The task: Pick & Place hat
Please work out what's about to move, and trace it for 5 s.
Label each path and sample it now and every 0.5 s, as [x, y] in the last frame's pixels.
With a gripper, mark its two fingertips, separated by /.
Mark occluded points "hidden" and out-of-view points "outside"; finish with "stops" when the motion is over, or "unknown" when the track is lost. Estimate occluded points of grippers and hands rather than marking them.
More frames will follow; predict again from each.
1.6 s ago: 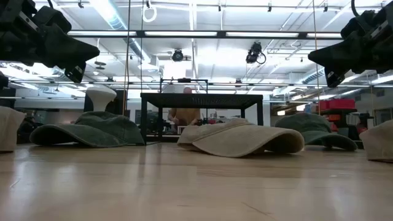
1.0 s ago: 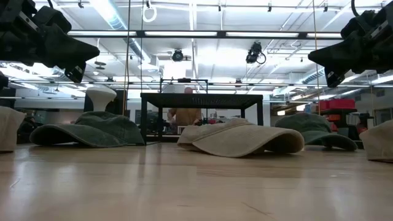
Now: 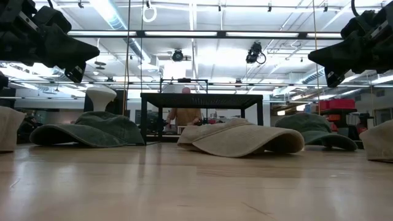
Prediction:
robot's right gripper: [309, 56]/[308, 58] [309, 56]/[308, 58] [309, 56]/[308, 58] [309, 56]/[308, 58] [309, 56]/[308, 58] [309, 56]/[308, 58] [309, 56]/[308, 58] [309, 54]/[308, 56] [311, 34]/[309, 36] [319, 4]/[317, 6] outside

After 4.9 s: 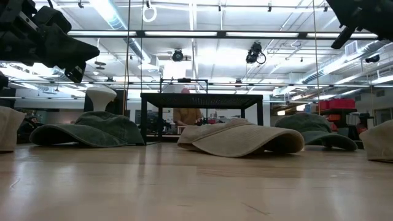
robot's right gripper: outside outside outside outside outside outside outside outside outside/[278, 1] [269, 13]/[269, 15] [269, 33]/[270, 34]

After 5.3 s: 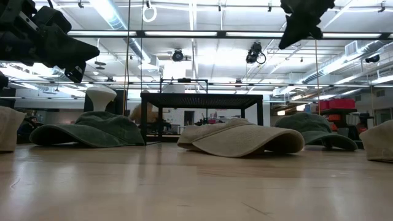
dark green baseball cap: [312, 131] [312, 131] [312, 131] [312, 131] [312, 131] [312, 131] [313, 132] [312, 131] [312, 130] [308, 120] [300, 101]
robot's right gripper: [279, 49]/[280, 49] [294, 71]/[296, 72] [299, 86]/[300, 86] [304, 99]/[314, 99] [294, 110]/[310, 109] [293, 120]/[308, 117] [296, 120]/[305, 118] [299, 119]/[301, 119] [303, 119]/[303, 119] [303, 102]/[303, 102] [303, 85]/[303, 85]

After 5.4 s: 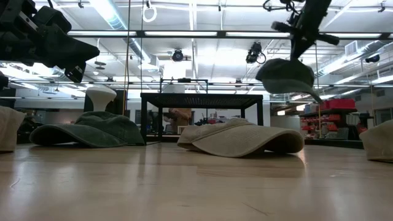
dark green baseball cap: [288, 78] [264, 64] [238, 63] [224, 64] [222, 68] [219, 72] [224, 78] [224, 80] [222, 81] [227, 82] [224, 82]
robot's right gripper: [291, 63]/[291, 63] [266, 50]/[266, 50] [234, 47]/[234, 47] [231, 53]/[231, 53] [225, 48]/[225, 48] [221, 59]/[221, 59] [224, 62]/[224, 62] [221, 68]/[221, 68] [223, 68]/[223, 68] [225, 70]/[225, 70] [222, 70]/[222, 70]

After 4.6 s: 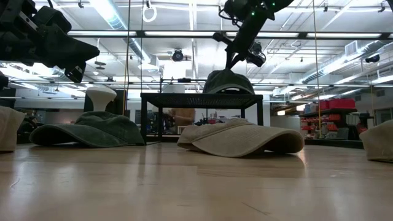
robot's right gripper: [226, 71]/[226, 71] [222, 70]/[222, 70] [221, 69]/[223, 70] [220, 68]/[224, 71] [216, 57]/[220, 59] [207, 48]/[210, 50] [215, 37]/[217, 41] [247, 39]/[246, 44] [293, 12]/[286, 21] outside/[366, 8] outside

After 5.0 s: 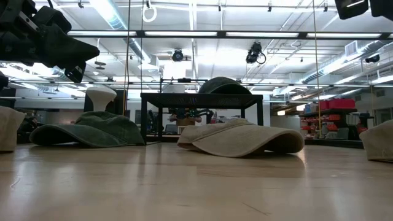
beige baseball cap: [379, 141] [379, 141] [379, 141] [379, 141] [379, 141] [379, 141] [379, 141] [379, 141] [380, 140] [381, 140] [371, 118]

